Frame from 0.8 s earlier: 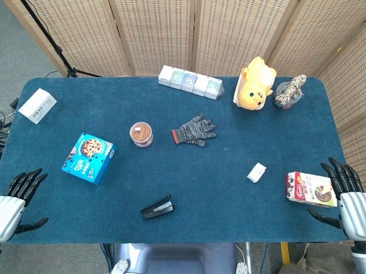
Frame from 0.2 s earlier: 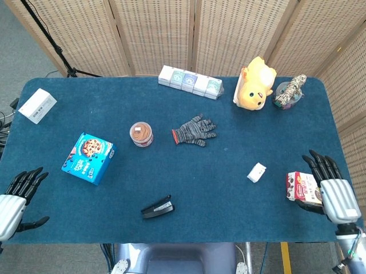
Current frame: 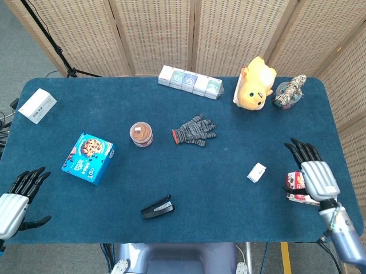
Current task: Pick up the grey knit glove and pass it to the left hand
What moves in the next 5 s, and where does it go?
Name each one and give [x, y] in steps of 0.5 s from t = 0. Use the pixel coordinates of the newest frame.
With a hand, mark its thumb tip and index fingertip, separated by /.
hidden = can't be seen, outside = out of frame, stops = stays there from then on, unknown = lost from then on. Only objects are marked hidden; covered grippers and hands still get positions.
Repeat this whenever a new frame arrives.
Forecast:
grey knit glove: [194, 131] [194, 131] [194, 131] [194, 131] [194, 132] [193, 132] [191, 135] [191, 134] [184, 145] [174, 157] [172, 158]
left robot hand: [51, 217]/[50, 172] [51, 214]/[51, 170] [49, 209]/[48, 165] [46, 207]/[42, 162] [44, 206]/[39, 161] [43, 205]/[38, 161] [43, 206]/[38, 161] [46, 206]/[43, 161] [72, 205]/[78, 162] [106, 205]/[124, 166] [121, 203]/[145, 166]
right robot hand: [283, 187]/[285, 144] [245, 159]/[242, 121] [220, 151]/[215, 117] [205, 152]/[202, 119] [200, 149]/[199, 123] [197, 146]/[198, 128] [195, 143]/[196, 132] [196, 140]/[197, 131] [191, 150]/[191, 142] [182, 161]/[182, 153] [178, 162]/[179, 154]

